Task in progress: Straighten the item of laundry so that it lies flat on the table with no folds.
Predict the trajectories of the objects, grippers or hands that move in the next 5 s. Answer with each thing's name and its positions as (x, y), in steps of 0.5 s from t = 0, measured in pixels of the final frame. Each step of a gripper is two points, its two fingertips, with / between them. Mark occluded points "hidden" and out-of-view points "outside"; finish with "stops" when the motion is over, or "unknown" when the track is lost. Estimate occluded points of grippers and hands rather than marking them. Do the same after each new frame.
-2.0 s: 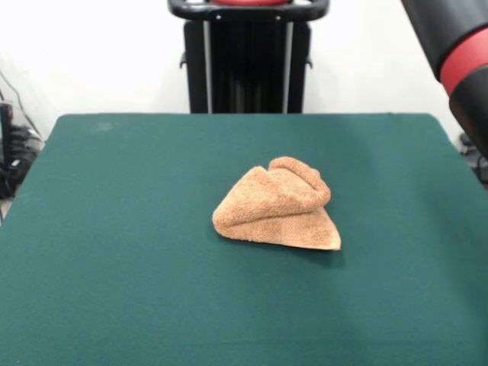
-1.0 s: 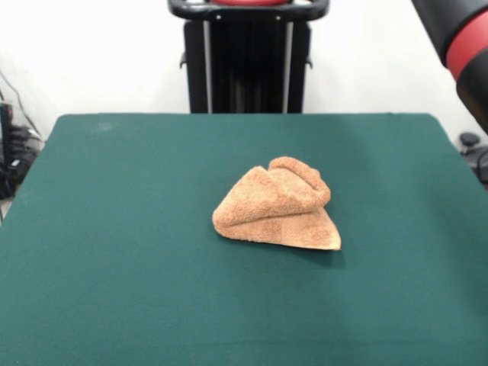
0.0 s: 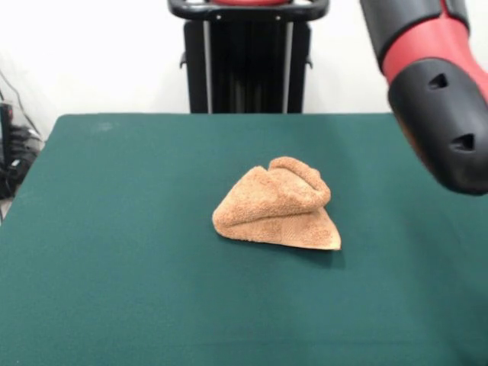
gripper: outside outside outside (478, 355)/(438, 348) (457, 317)/(419, 309) (431, 298)/(395, 291) (396, 306)/(362, 298) (377, 297)/(345, 290) (379, 278)/(348, 271) (374, 262)/(344, 256) (376, 252)/(345, 245)

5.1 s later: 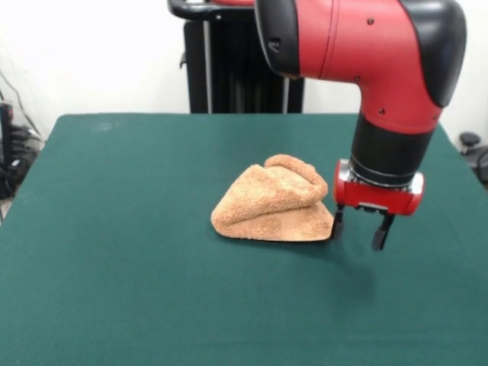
gripper: (376, 251)/(345, 244) (378, 241)/(346, 234) (375, 238)/(344, 232) (360, 238)/(330, 232) (345, 234)/(316, 228) (349, 231)/(321, 225) (348, 228)/(320, 223) (332, 223)/(304, 218) (305, 220)/(276, 214) (297, 215)/(268, 209) (303, 214)/(275, 209)

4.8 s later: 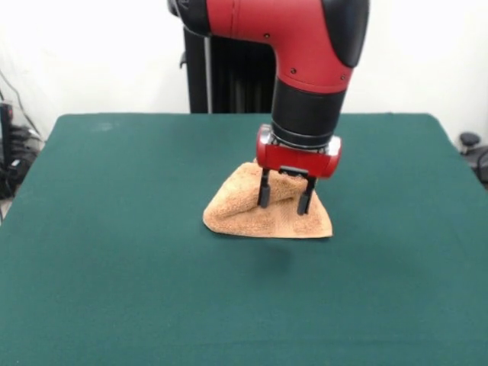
gripper: (300, 215)/(271, 209) (320, 213)/(291, 208) (333, 207)/(304, 203) (335, 204)/(307, 199) (361, 196)/(333, 192) (368, 197)/(340, 194) (339, 203)/(310, 199) (332, 205)/(303, 200) (350, 203)/(322, 199) (359, 202)/(331, 198) (352, 211)/(325, 207)

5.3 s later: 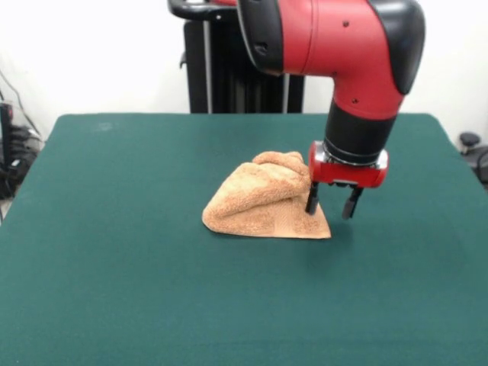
gripper: (346, 218)/(319, 214) (345, 220)/(319, 217) (334, 213)/(306, 209) (304, 204)/(275, 199) (293, 201)/(264, 195) (299, 195)/(271, 190) (302, 193)/(275, 187) (305, 192)/(277, 187) (310, 192)/(282, 187) stops

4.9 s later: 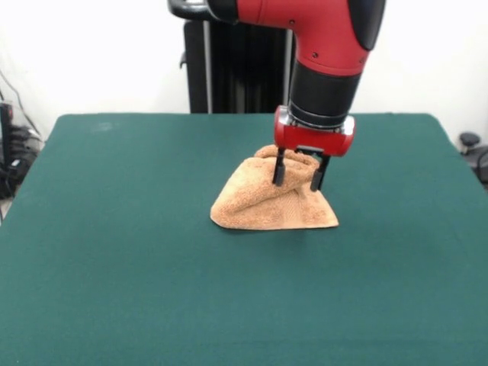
gripper: (313, 191)/(286, 186) (308, 190)/(291, 187) (300, 188)/(300, 188) (300, 188)/(300, 188) (278, 169)/(278, 169) (223, 146)/(223, 146) (235, 150)/(205, 142) (253, 150)/(223, 143) (289, 155)/(259, 149) (312, 162)/(283, 157) (316, 169)/(287, 165)

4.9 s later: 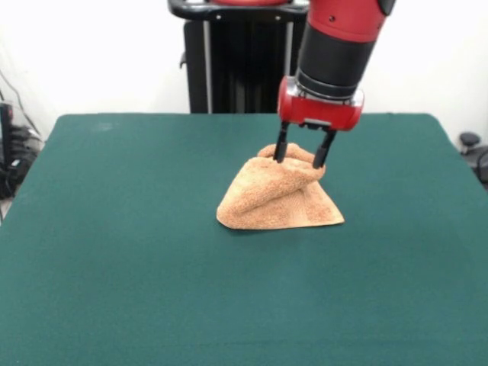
gripper: (316, 168)/(287, 164) (321, 176)/(294, 172) (333, 185)/(306, 181) (337, 185)/(309, 182) (336, 189)/(309, 186) (336, 198)/(310, 195) (336, 205)/(310, 202) (336, 210)/(310, 208) (336, 210)/(310, 208) (326, 209)/(316, 208) (320, 209)/(320, 209)

